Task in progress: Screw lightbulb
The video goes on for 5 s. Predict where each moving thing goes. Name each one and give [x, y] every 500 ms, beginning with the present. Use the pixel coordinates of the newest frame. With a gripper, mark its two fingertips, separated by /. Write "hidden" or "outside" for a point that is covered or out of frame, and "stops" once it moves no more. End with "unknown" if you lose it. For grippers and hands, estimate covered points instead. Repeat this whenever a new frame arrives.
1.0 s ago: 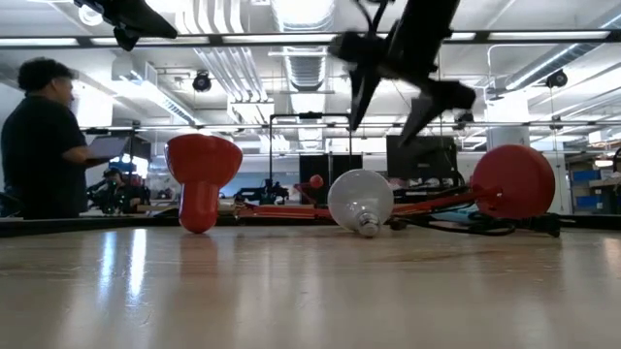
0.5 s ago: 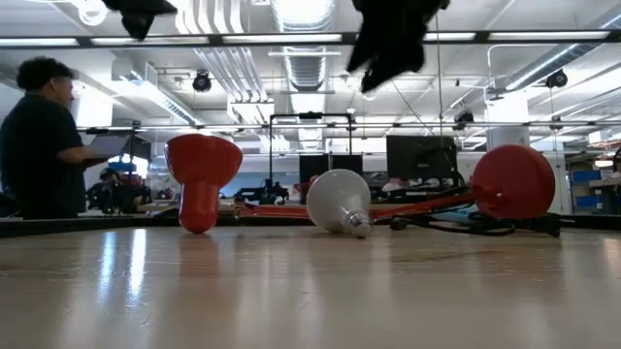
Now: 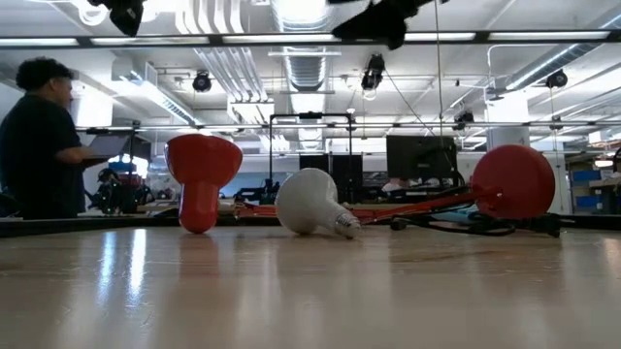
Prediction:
white light bulb: [311, 203] [286, 205] [277, 205] [273, 205] [272, 205] [272, 205] [274, 205] [286, 201] [334, 198] [440, 196] [481, 200]
robot's left gripper: outside [168, 12]/[168, 12] [186, 16]/[186, 16] [190, 23]/[190, 23] [146, 21]/[146, 21] [151, 52]/[151, 52] [132, 67]/[132, 67] [130, 73]/[130, 73] [132, 79]/[132, 79] [137, 98]/[137, 98] [139, 118]/[139, 118]
robot's right gripper: [319, 8]/[325, 39] outside outside outside/[483, 25] [499, 41]/[477, 63] [502, 59]/[476, 87] [500, 59]/[477, 95] stops

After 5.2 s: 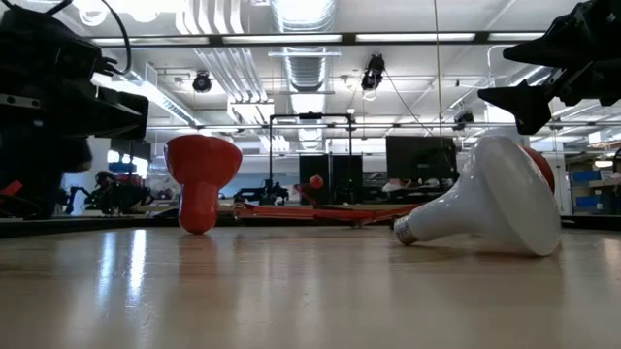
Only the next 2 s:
white light bulb: [489, 201] [490, 201] [484, 202] [476, 202] [478, 202]
robot's left gripper: [139, 125]/[139, 125] [139, 140]/[139, 140] [138, 150]/[138, 150] [137, 156]/[137, 156] [137, 157]/[137, 157]

